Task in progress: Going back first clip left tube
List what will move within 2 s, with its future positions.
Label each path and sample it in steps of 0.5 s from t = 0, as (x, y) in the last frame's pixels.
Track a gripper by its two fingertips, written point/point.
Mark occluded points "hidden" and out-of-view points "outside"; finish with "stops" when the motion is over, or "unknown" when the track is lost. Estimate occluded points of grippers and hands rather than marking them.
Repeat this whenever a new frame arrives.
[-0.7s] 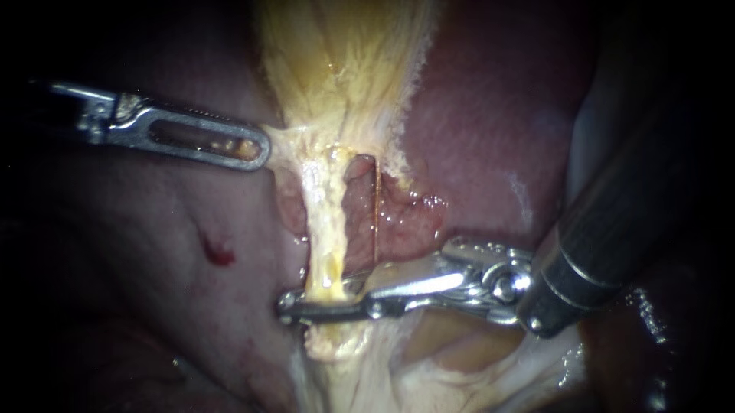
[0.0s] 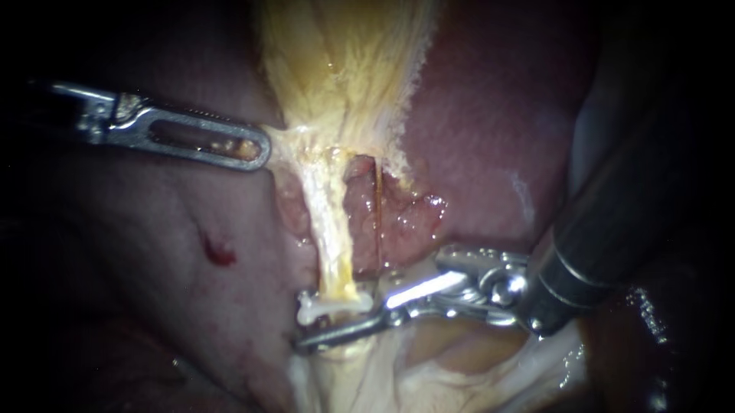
white surgical clip: (333, 305) (331, 290) (329, 293) (332, 293) (336, 295)
left gripper: (270, 151)/(269, 146) (269, 153)/(268, 147) (268, 153)/(267, 147) (281, 163)/(280, 158) (307, 185)/(307, 179)
right gripper: (303, 298)/(295, 344) (321, 260)/(319, 318) (374, 230)/(375, 293) (424, 197)/(428, 267) (434, 196)/(438, 267)

